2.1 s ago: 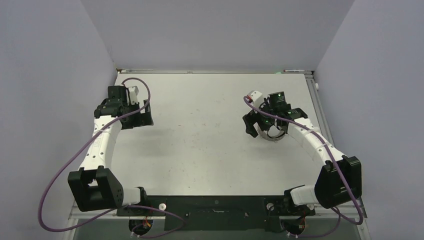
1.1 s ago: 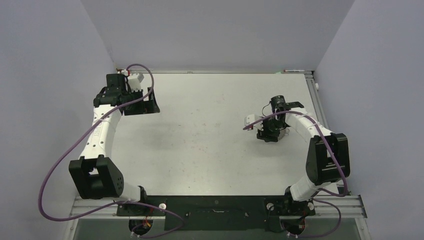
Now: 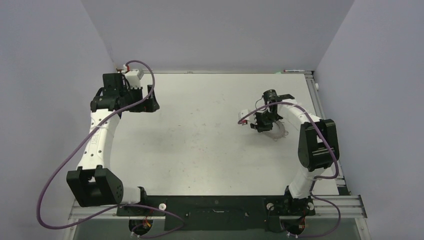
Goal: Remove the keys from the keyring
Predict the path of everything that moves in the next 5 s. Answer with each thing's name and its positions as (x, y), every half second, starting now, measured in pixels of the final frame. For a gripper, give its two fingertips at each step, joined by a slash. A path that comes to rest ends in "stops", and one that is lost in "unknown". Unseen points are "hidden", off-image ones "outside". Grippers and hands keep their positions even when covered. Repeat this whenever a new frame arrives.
flat metal ring disc with small split rings: (273, 129) (245, 129) (220, 132) hidden (219, 131) (219, 113) (205, 93) (205, 85) (202, 79) (202, 74) (204, 69)
small silver key: (286, 134) (253, 138) (225, 144) hidden (222, 143) (205, 124) (188, 118) hidden hidden hidden (194, 100)
robot's left gripper: (140, 106)/(159, 107) (163, 102)/(178, 118) (212, 125)/(207, 143) (221, 132)/(211, 143) (215, 135)/(215, 136) (213, 111)/(214, 112) (204, 83)/(205, 84) (203, 74)/(204, 75) (196, 67)/(196, 67) (177, 67)/(187, 74) (180, 84)/(190, 93)
robot's right gripper: (258, 132)/(258, 130) (237, 118)/(237, 117) (213, 120)/(213, 119) (205, 125)/(205, 124) (205, 126)/(207, 122) (234, 90)/(243, 80) (233, 93)/(239, 76) (213, 99)/(216, 84) (204, 91)/(205, 90) (204, 82)/(205, 80) (205, 79)/(206, 78)

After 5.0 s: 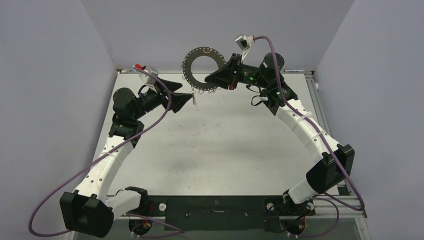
flat metal ring disc with small split rings: (204, 68) (205, 66) (209, 63) (210, 62) (210, 66) (214, 77) (211, 90) (196, 106) (192, 115) (195, 121) (200, 117)
small silver key: (194, 100) (196, 93) (200, 91) (200, 90) (199, 88) (195, 87) (194, 87) (195, 92) (194, 99) (193, 104) (194, 100)
robot's left gripper: (182, 84)/(192, 94) (196, 89)/(200, 95) (196, 89)/(201, 96) (200, 85)/(204, 93) (201, 86)/(204, 91) (199, 86)/(200, 87) (195, 84)/(196, 86) (193, 91)/(194, 93) (193, 99)/(193, 101) (194, 97)/(194, 98) (195, 93)/(195, 94)
robot's right gripper: (205, 79)/(206, 78) (205, 77)/(206, 76) (210, 73)/(211, 72) (209, 73)/(210, 72) (209, 73)/(209, 72) (214, 77)/(214, 76) (219, 97)/(223, 90) (221, 107)/(226, 93) (218, 105)/(221, 89) (206, 110)/(207, 97) (198, 113)/(199, 105)

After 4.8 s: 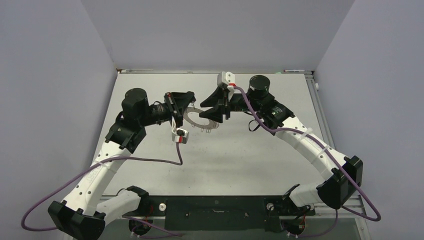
robot's right gripper: (199, 114)/(200, 105) (198, 108)/(200, 100) (197, 107)/(199, 99) (197, 107)/(198, 101) (197, 107)/(198, 100) (203, 106)/(205, 96) (210, 102)/(211, 93) (205, 103)/(205, 96) (199, 109)/(198, 103) (198, 106)/(198, 104) (201, 105)/(201, 102)

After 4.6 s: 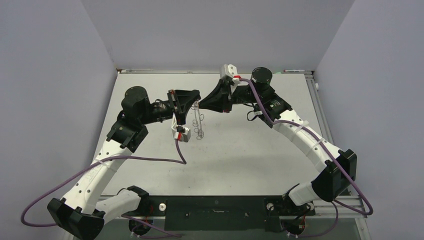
flat metal ring disc with small split rings: (198, 121) (201, 118) (203, 115) (204, 116) (202, 121) (203, 123) (205, 125) (201, 128) (196, 131) (195, 130) (199, 134)
robot's left gripper: (199, 92)/(199, 93) (197, 90)/(197, 91) (196, 90)/(196, 91) (200, 91)/(200, 93) (205, 96)/(205, 97) (205, 98)/(205, 100) (202, 100)/(203, 102) (198, 106)/(198, 108) (190, 116)/(190, 117) (187, 119)/(187, 121) (190, 123)/(191, 124)
robot's right gripper: (199, 106)/(199, 104) (201, 104)/(201, 102) (203, 103)/(203, 101) (203, 104)/(203, 101) (202, 106)/(202, 104) (202, 107)/(202, 105) (212, 103)/(212, 87) (219, 105)/(222, 89) (220, 109)/(223, 97) (222, 108)/(225, 98) (226, 108)/(229, 101)

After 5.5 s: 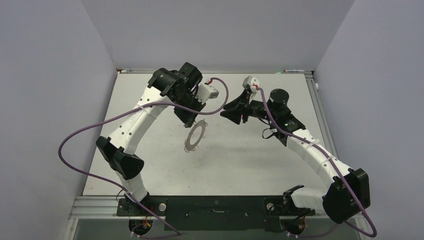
flat metal ring disc with small split rings: (195, 135) (198, 131) (196, 132) (194, 136) (195, 138) (197, 133) (197, 133) (198, 128) (202, 118) (198, 118) (186, 122)
robot's left gripper: (190, 125)/(191, 126) (191, 126)/(192, 126) (191, 125)/(192, 126) (190, 124)/(190, 125) (189, 125)/(189, 126) (190, 124)/(191, 125) (192, 122)/(193, 123) (188, 118)/(189, 119) (191, 116)/(192, 117) (189, 112)/(189, 112) (185, 109)/(186, 110)
robot's right gripper: (220, 113)/(223, 107) (210, 120)/(211, 113) (204, 125)/(205, 116) (204, 124)/(203, 115) (200, 122)/(199, 113) (198, 124)/(197, 116) (195, 123)/(194, 118) (197, 115)/(197, 113) (196, 104)/(196, 102) (201, 106)/(201, 104) (202, 113)/(202, 106)

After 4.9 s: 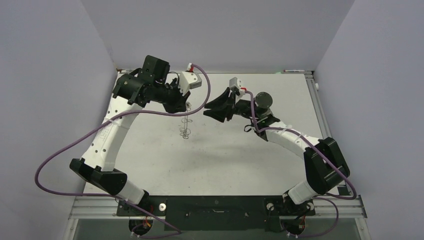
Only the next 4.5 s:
flat metal ring disc with small split rings: (185, 121) (188, 123) (191, 123) (193, 119) (196, 117) (202, 117) (205, 121) (207, 114) (206, 112) (212, 110)
small silver key: hidden hidden hidden (186, 104) (189, 105) (194, 105) (198, 106) (198, 104) (200, 105) hidden
robot's left gripper: (186, 109)/(186, 110) (187, 110)/(188, 111) (188, 111)/(189, 112) (184, 109)/(184, 110) (187, 109)/(188, 110) (194, 111)/(194, 112) (198, 112)/(199, 113) (196, 107)/(197, 108) (202, 108)/(202, 109) (208, 108)/(209, 109)
robot's right gripper: (203, 112)/(204, 106) (195, 112)/(195, 104) (189, 115)/(190, 108) (191, 107)/(192, 105) (196, 103)/(196, 101) (196, 100)/(196, 99) (199, 101)/(199, 100) (204, 101)/(205, 100) (204, 97)/(204, 96) (203, 94)/(203, 93)

